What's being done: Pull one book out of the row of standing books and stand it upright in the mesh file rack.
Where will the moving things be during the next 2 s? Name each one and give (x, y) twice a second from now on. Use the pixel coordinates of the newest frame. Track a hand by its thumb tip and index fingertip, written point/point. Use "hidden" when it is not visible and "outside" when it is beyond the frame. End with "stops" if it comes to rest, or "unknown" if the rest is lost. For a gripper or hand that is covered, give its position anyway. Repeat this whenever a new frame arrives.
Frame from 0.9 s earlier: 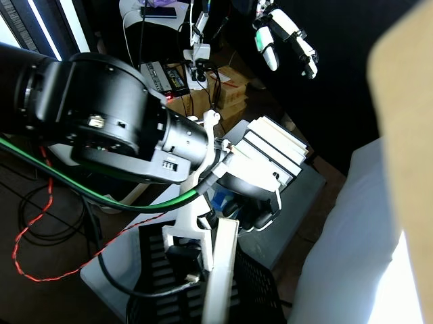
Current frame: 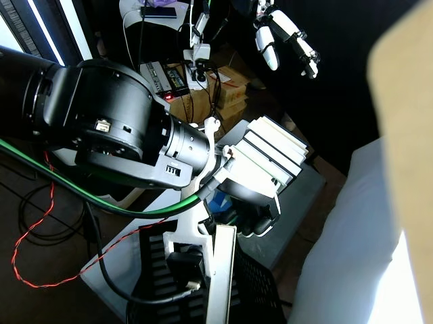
grey-beige book: (219, 282) (221, 279) (223, 276) (225, 273) (225, 273)
left robot hand: (208, 228)/(245, 234) (203, 218)/(258, 221) (198, 207)/(272, 208) (194, 197)/(286, 194) (210, 187)/(274, 180)

